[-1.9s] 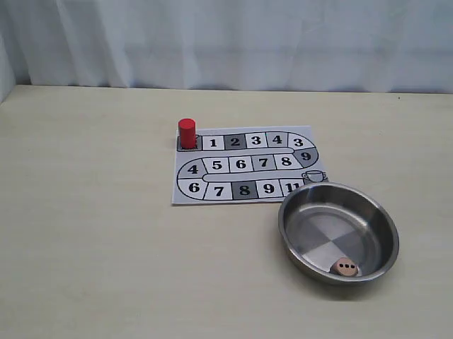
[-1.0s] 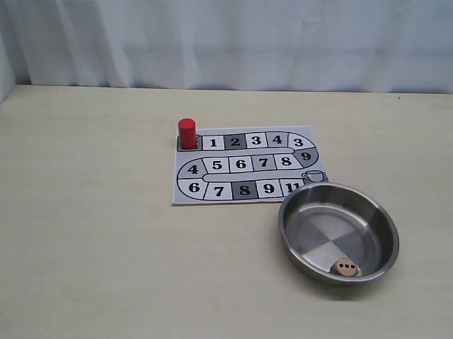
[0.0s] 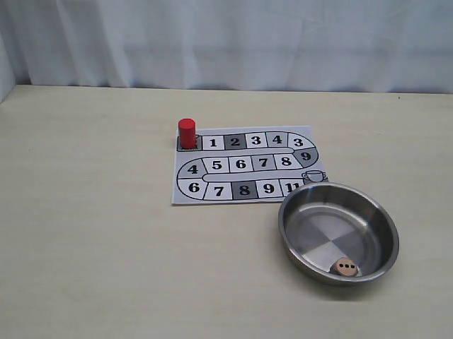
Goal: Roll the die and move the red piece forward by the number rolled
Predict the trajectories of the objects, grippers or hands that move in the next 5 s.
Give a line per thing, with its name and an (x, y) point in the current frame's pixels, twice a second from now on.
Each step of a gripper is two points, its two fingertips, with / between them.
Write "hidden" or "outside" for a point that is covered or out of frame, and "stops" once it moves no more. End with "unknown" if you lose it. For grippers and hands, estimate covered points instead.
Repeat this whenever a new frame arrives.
wooden die: (345, 268) (345, 268) (345, 268) (345, 268) (345, 268) hidden (346, 265) (371, 173) (391, 154) (319, 162) (203, 175)
robot's right gripper: outside (380, 170)/(418, 156) (341, 212)/(374, 203) (333, 247)/(365, 240) (327, 268)/(359, 263) (327, 277)/(359, 272) (329, 264)/(352, 260) (356, 169)/(380, 162) (389, 150)/(413, 150) (307, 153)/(329, 155) (296, 131)/(341, 139)

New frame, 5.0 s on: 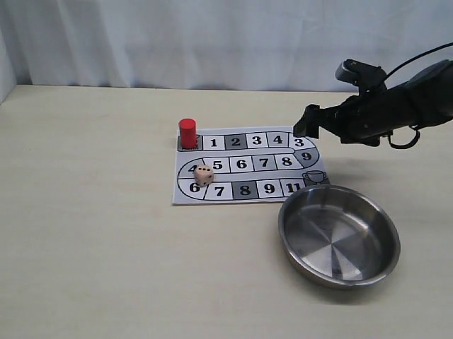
red cylinder game piece: (188, 133) (188, 133) (188, 133) (188, 133) (188, 133) (188, 133) (188, 133) (188, 133) (190, 124) (200, 123) (211, 130)
robot's right gripper: (296, 131)/(341, 139) (306, 135)/(331, 139) (198, 129)/(226, 123) (188, 111)/(216, 104) (185, 127)/(212, 122) (177, 127)/(203, 121) (171, 130)/(198, 122) (173, 128)/(197, 121) (174, 109)/(193, 105) (191, 113)/(209, 109) (200, 128)/(215, 121)

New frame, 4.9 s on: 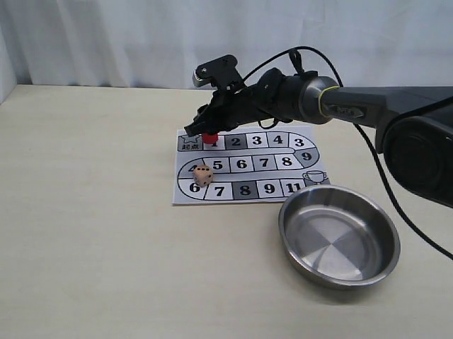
red cylinder game piece: (210, 130) (216, 131) (227, 132) (241, 127) (254, 124) (256, 129) stops
robot's right gripper: (196, 124)/(212, 116) (205, 123)/(221, 116) (225, 120)/(241, 115) (227, 120)/(243, 116) (247, 117)/(263, 113) (246, 122)/(262, 118) (243, 130)/(264, 125) (266, 95)/(284, 97) (354, 130)/(356, 131) (381, 138)/(383, 138) (427, 113)/(430, 113)

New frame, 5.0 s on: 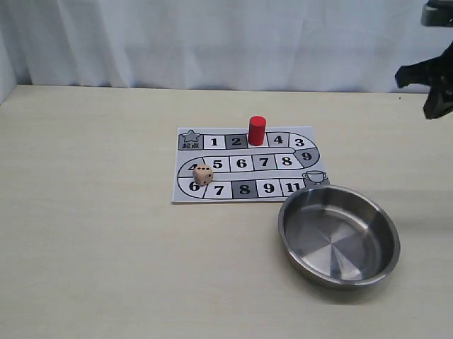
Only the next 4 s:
robot's right gripper: (427, 113)/(430, 113) outside outside outside outside outside outside stops

